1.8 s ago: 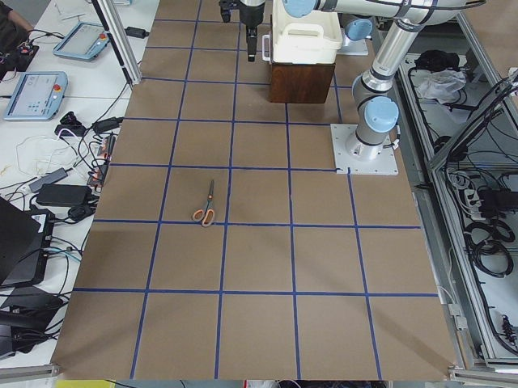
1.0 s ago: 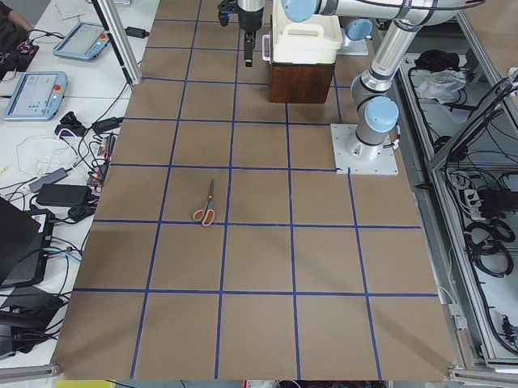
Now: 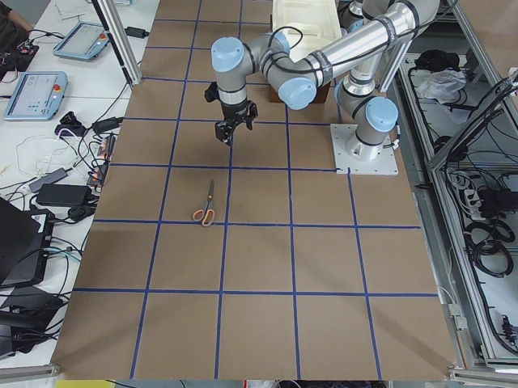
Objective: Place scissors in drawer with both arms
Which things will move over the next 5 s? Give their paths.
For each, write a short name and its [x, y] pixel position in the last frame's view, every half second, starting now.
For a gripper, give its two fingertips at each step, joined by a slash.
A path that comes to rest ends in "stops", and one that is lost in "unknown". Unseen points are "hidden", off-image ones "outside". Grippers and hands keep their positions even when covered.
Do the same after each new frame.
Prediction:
robot's left gripper: [229, 144]/[249, 130] [214, 182]/[238, 176] [209, 202]/[233, 204] [205, 203]/[228, 206] [200, 201]/[223, 204] [201, 204]/[224, 205] [202, 205]/[223, 206] [205, 205]/[221, 206] [207, 203]/[215, 204] [206, 202]/[214, 203] [203, 195]/[211, 196]
robot's right gripper: [255, 2]/outside [262, 18]/[250, 12] [265, 30]/[249, 28] [259, 38]/[240, 40] [262, 44]/[244, 49] [265, 47]/[247, 53] [266, 48]/[248, 54] [267, 49]/[250, 55] [266, 51]/[249, 58] stops

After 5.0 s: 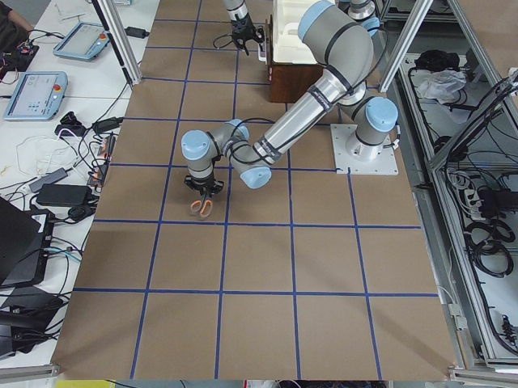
orange-handled scissors: [204, 198] [204, 193] [204, 188] [204, 187] [204, 186] [204, 184] stops
wooden drawer with white handle: [286, 53] [281, 53] [276, 53] [270, 53] [266, 53] [262, 53] [258, 53] [254, 53] stops
robot's left gripper: [204, 195]/[211, 196] [203, 189]/[211, 190] [204, 185]/[211, 187] [204, 184]/[212, 186] [204, 184]/[212, 185] [204, 182]/[211, 183] stops
robot's right gripper: [263, 53]/[250, 57] [257, 53]/[245, 57] [252, 53]/[240, 56] [247, 53]/[235, 57] [242, 52]/[230, 55] [238, 52]/[227, 55] [233, 52]/[223, 55] [230, 52]/[220, 55] [227, 53]/[217, 55] [225, 53]/[214, 55] [230, 48]/[219, 51]

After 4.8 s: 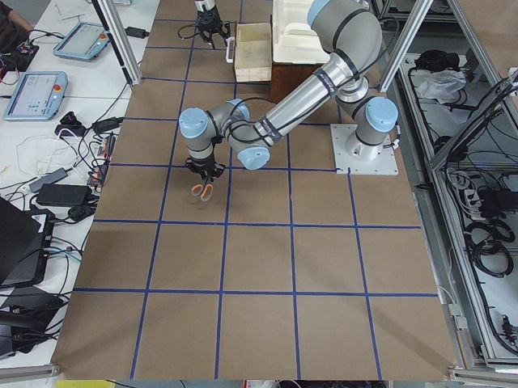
orange-handled scissors: [206, 182] [206, 180] [206, 179] [208, 173] [210, 164] [215, 148] [222, 129] [230, 103] [238, 77] [246, 52] [249, 48]
robot's left gripper: [205, 179]/[213, 180] [206, 176]/[213, 178] [206, 175]/[214, 176] [206, 174]/[213, 176] [208, 165]/[216, 166] [214, 149]/[222, 150] [221, 128]/[229, 128] [229, 92]/[236, 92] [240, 61]/[247, 60] [244, 49]/[251, 49] [247, 48]/[254, 47]
robot's right gripper: [228, 49]/[216, 51] [233, 49]/[222, 52] [233, 51]/[222, 54] [229, 53]/[218, 55] [225, 53]/[214, 56] [224, 54]/[211, 56] [224, 37]/[206, 37] [232, 10]/[217, 5] outside outside outside

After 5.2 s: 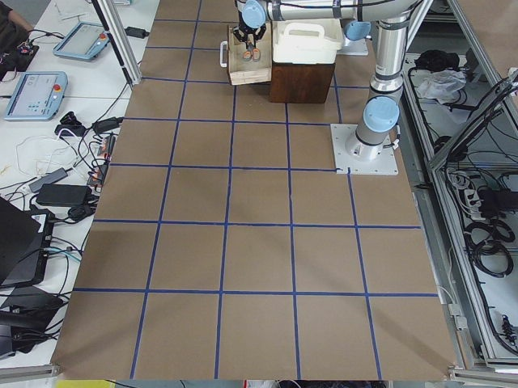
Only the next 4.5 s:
orange-handled scissors: [251, 48] [251, 52] [252, 55] [252, 57] [252, 60] stops
robot's left gripper: [248, 49]/[254, 49] [248, 54]/[255, 53] [250, 56]/[256, 55] [250, 58]/[256, 56] [249, 58]/[257, 56] [241, 47]/[258, 45] [229, 42]/[249, 36] [240, 40]/[254, 27] [248, 55]/[250, 39] [252, 59]/[252, 42]

